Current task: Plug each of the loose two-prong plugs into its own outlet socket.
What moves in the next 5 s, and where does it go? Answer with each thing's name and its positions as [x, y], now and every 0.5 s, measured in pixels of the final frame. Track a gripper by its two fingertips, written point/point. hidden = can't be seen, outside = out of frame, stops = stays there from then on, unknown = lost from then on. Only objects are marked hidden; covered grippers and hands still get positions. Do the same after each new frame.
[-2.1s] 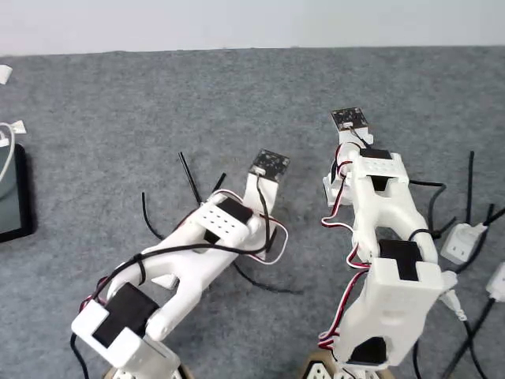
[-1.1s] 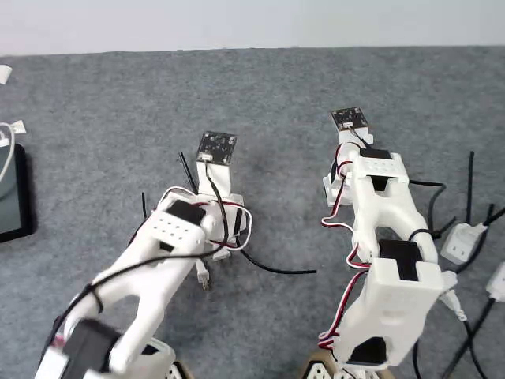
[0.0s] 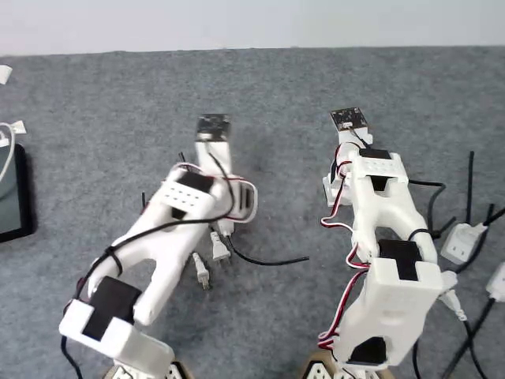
white three-outlet socket with curved cord: [223, 218] [216, 220] [207, 214] [207, 214] [207, 214] [208, 214] [223, 222] [247, 225] [253, 226] stops
left gripper: [209, 215]/[234, 217] [201, 219]/[226, 219] [187, 212]/[212, 207] [174, 208]/[219, 194] [196, 220]/[242, 219] [196, 219]/[226, 217] [210, 221]/[236, 222] [235, 227]/[261, 229] [221, 224]/[255, 223] [198, 218]/[241, 213] [165, 219]/[213, 210]

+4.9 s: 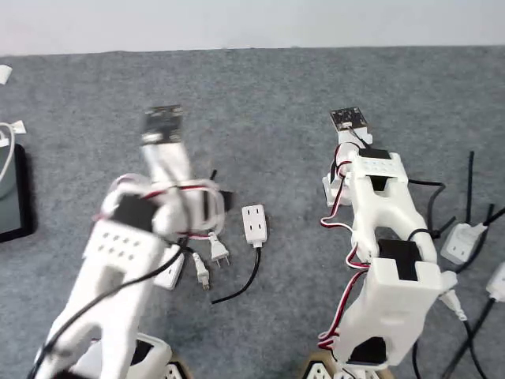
white two-prong plug with black cord: [215, 240] [215, 240] [215, 240] [215, 240] [214, 240] [211, 240] [210, 241] [219, 233] [245, 221] [236, 239] [224, 255]
left gripper: [180, 213]/[230, 205] [106, 241]/[144, 231] [58, 255]/[87, 242] [53, 249]/[76, 234] [52, 245]/[74, 231] [52, 245]/[74, 231] [53, 245]/[75, 231] [83, 244]/[109, 234] [101, 244]/[121, 241] [138, 246]/[157, 251] [168, 253]/[187, 264]
right gripper: [339, 197]/[351, 195] [294, 211]/[311, 204] [245, 228]/[265, 218] [209, 241]/[230, 230] [206, 243]/[226, 231] [204, 243]/[220, 234] [203, 242]/[215, 235] [212, 235]/[223, 227] [238, 223]/[251, 216] [229, 242]/[241, 233] [218, 259]/[230, 249]

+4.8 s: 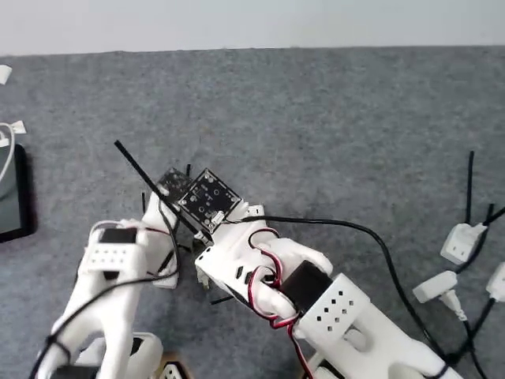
white two-prong plug with black cord: [224, 254] [224, 256] [237, 240] [250, 224] [256, 214] [255, 211] [255, 210] [252, 213] [251, 211] [253, 211] [256, 211]
left gripper: [163, 247]/[183, 258] [177, 261]/[194, 272] [159, 254]/[175, 262] [142, 247]/[156, 251] [131, 242]/[145, 245] stops
right gripper: [218, 258]/[230, 249] [218, 260]/[230, 250] [231, 244]/[242, 235] [243, 228]/[255, 219] [250, 218]/[261, 210] [249, 215]/[261, 207] stops

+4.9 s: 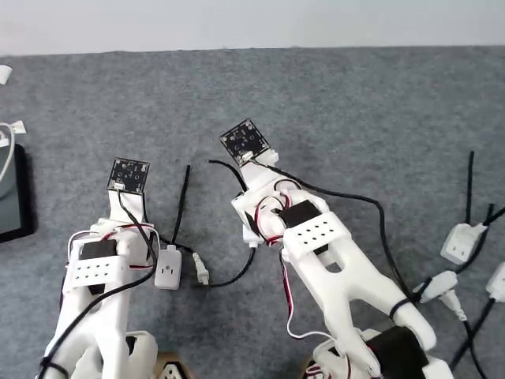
white two-prong plug with black cord: [255, 211] [259, 212] [260, 215] [258, 216] [257, 218] [256, 221] [255, 222] [254, 219] [264, 215] [257, 217] [255, 217]
right gripper: [249, 214]/[261, 207] [252, 215]/[265, 208] [253, 218]/[266, 211] [252, 219]/[264, 212] [251, 221]/[263, 214] [250, 224]/[263, 217] [249, 225]/[262, 218] [249, 222]/[261, 215] [258, 218]/[271, 212] [251, 220]/[264, 213] [249, 220]/[262, 213]

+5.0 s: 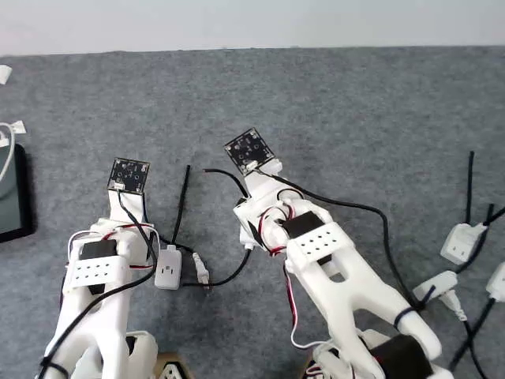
white two-prong plug with black cord: [255, 217] [254, 219] [259, 224] [275, 236] [299, 245] [317, 233] [320, 235] [324, 237] stops
right gripper: [249, 220]/[262, 213] [248, 223]/[260, 215] [252, 227]/[265, 220] [269, 239]/[282, 232] [292, 247]/[306, 241] [310, 235]/[324, 231] [312, 236]/[327, 233] [335, 235]/[353, 234] [318, 239]/[335, 236] [314, 238]/[331, 235] [327, 243]/[345, 241]

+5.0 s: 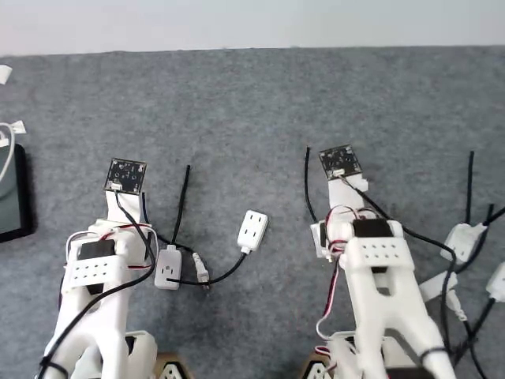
white two-prong plug with black cord: [324, 239] [323, 239] [321, 239] [320, 239] [320, 239] [320, 239] [308, 238] [278, 234] [249, 231] [209, 232] [175, 237]
left gripper: [129, 242]/[143, 245] [129, 242]/[143, 245] [129, 242]/[143, 245] [129, 242]/[143, 245] [129, 242]/[143, 245] [129, 242]/[143, 245] [131, 242]/[145, 246] [137, 242]/[151, 248] [144, 242]/[157, 250] [151, 244]/[164, 252] [156, 246]/[169, 253]
right gripper: [327, 243]/[345, 241] [321, 241]/[339, 238] [316, 239]/[333, 236] [312, 238]/[329, 235] [312, 239]/[327, 236] [312, 240]/[326, 237] [301, 239]/[313, 235] [272, 237]/[284, 231] [242, 234]/[254, 227] [221, 234]/[233, 225] [215, 235]/[228, 226]

